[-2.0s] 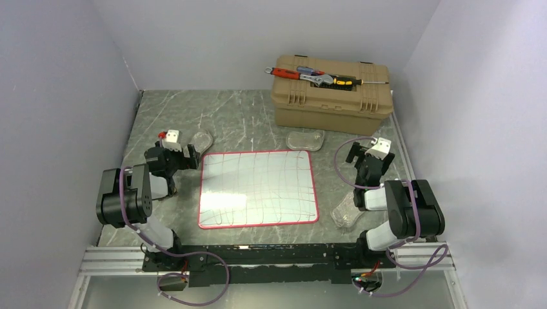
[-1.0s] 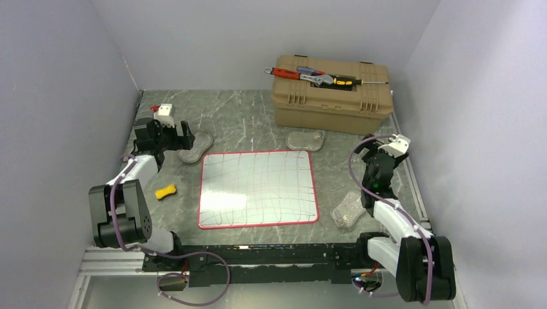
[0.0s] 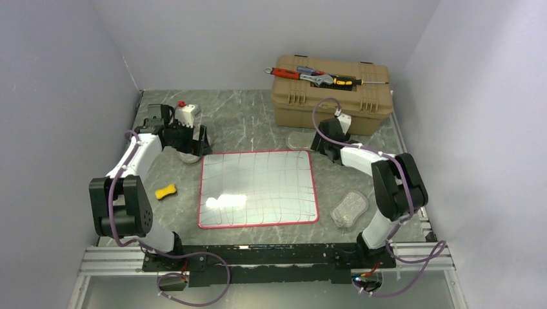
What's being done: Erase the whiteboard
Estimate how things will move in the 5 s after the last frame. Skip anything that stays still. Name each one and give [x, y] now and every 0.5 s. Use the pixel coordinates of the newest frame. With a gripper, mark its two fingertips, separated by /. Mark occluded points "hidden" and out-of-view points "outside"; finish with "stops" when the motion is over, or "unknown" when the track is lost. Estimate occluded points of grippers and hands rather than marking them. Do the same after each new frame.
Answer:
grey mesh sponge: [305, 140] [302, 139] [282, 140] [240, 160] [230, 166] [221, 151] [227, 131] [245, 135] [292, 148] [317, 165] [315, 166]
robot's left gripper: [195, 147]/[211, 151] [196, 148]/[211, 154] [201, 135]/[214, 146] [215, 138]/[223, 156] [227, 158]/[227, 159] [220, 147]/[220, 147] [220, 132]/[220, 132] [224, 137]/[225, 139] [207, 144]/[220, 157] [199, 171]/[212, 177] [198, 168]/[205, 171]
robot's right gripper: [317, 144]/[333, 150] [320, 140]/[322, 141] [295, 127]/[296, 127] [251, 141]/[252, 140] [238, 147]/[238, 146] [236, 126]/[256, 121] [229, 126]/[242, 135] [230, 134]/[230, 134] [280, 150]/[280, 150] [312, 169]/[312, 169] [299, 170]/[299, 170]

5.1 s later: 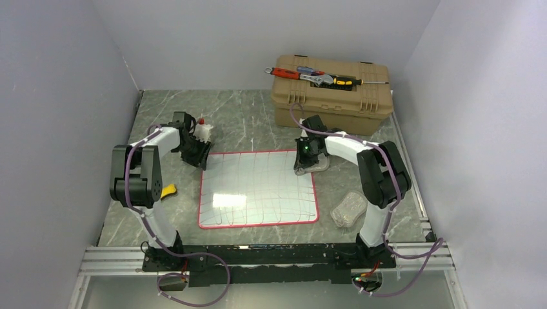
grey mesh sponge: [313, 165] [290, 157] [252, 155] [287, 159] [334, 181] [335, 186] [344, 195] [332, 200] [319, 184] [294, 165] [290, 156]
robot's left gripper: [199, 166]/[206, 169] [205, 161]/[210, 163] [206, 157]/[211, 160] [206, 160]/[217, 165] [204, 173]/[215, 178] [204, 173]/[215, 177] [205, 169]/[214, 173] [203, 170]/[211, 173] [204, 169]/[207, 170] stops
robot's right gripper: [295, 168]/[296, 168] [274, 161]/[274, 161] [236, 157]/[236, 157] [270, 158]/[270, 158] [320, 182]/[320, 182] [310, 190]/[310, 190] [330, 196]/[330, 196] [313, 204]/[313, 204] [301, 180]/[301, 180] [261, 158]/[261, 158] [286, 154]/[286, 154]

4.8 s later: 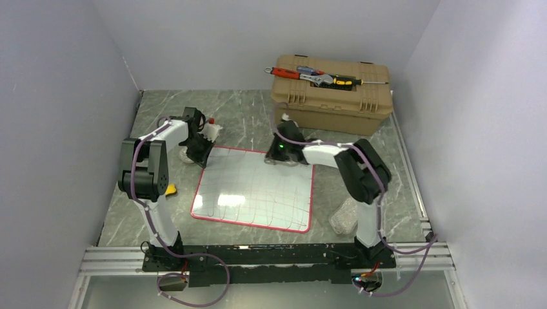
red-framed whiteboard: [255, 188] [255, 187] [254, 190] [250, 198] stops
grey mesh sponge: [284, 158] [292, 152] [279, 152] [302, 168] [296, 178] [271, 169] [274, 163] [270, 168] [242, 155] [264, 169] [262, 170]
robot's right gripper: [269, 156]/[269, 156] [272, 146]/[272, 146] [265, 154]/[266, 154] [289, 181]/[289, 181] [284, 186]/[284, 186] [251, 171]/[251, 171] [259, 163]/[260, 163] [255, 167]/[255, 167] [228, 155]/[228, 155] [253, 169]/[253, 169] [229, 162]/[229, 162]

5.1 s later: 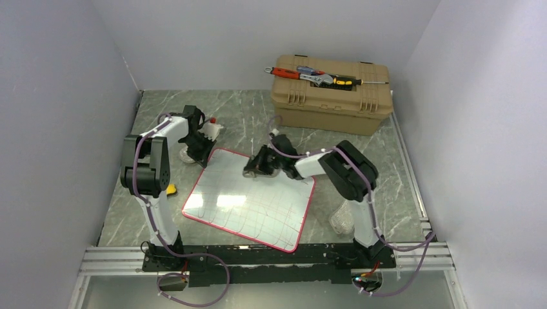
grey mesh sponge: [262, 170] [252, 162] [249, 157] [256, 159] [275, 178] [264, 193] [272, 202] [260, 191] [272, 190] [263, 180] [234, 169]
robot's right gripper: [248, 172]/[248, 172] [219, 156]/[219, 157] [242, 158]/[242, 158] [238, 158]/[238, 159] [250, 174]/[250, 174] [258, 205]/[258, 205] [239, 198]/[239, 198] [271, 199]/[272, 199] [223, 184]/[223, 184] [266, 183]/[266, 183] [223, 172]/[223, 173]

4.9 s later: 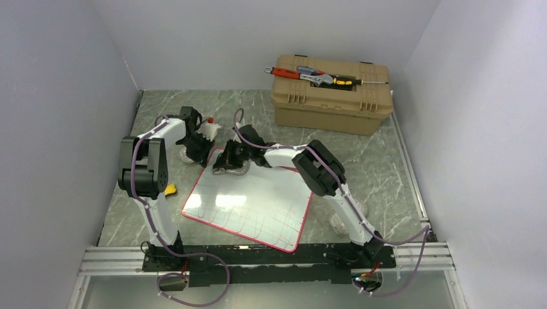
grey mesh sponge: [232, 167] [257, 179] [279, 200] [279, 210] [281, 202] [318, 202] [322, 187] [323, 183] [323, 181] [303, 172] [298, 172]
robot's left gripper: [207, 167]/[207, 167] [209, 168]/[209, 168] [209, 168]/[209, 168] [209, 168]/[209, 168] [208, 168]/[208, 168] [202, 181]/[207, 183] [204, 174]/[209, 176] [210, 165]/[214, 167] stops
robot's right gripper: [218, 170]/[218, 170] [257, 187]/[258, 188] [247, 203]/[247, 203] [246, 214]/[246, 214] [271, 201]/[271, 201] [300, 205]/[300, 205] [307, 175]/[307, 175] [305, 182]/[305, 182] [309, 179]/[309, 179] [282, 169]/[282, 170] [299, 174]/[299, 174]

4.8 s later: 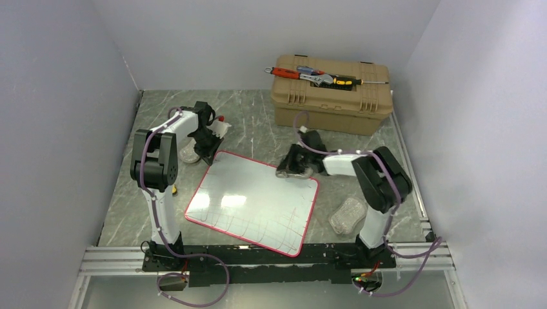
grey mesh sponge: [295, 172] [302, 173] [299, 173] [295, 173] [284, 168] [266, 160] [270, 162] [283, 171] [303, 183] [284, 187] [304, 213]
robot's right gripper: [281, 171]/[281, 171] [279, 169]/[279, 169] [288, 172]/[288, 172] [254, 161]/[254, 161] [292, 174]/[292, 174] [231, 156]/[231, 156] [289, 176]/[290, 176] [232, 160]/[232, 160] [306, 186]/[306, 186] [263, 183]/[263, 183] [289, 220]/[289, 220]

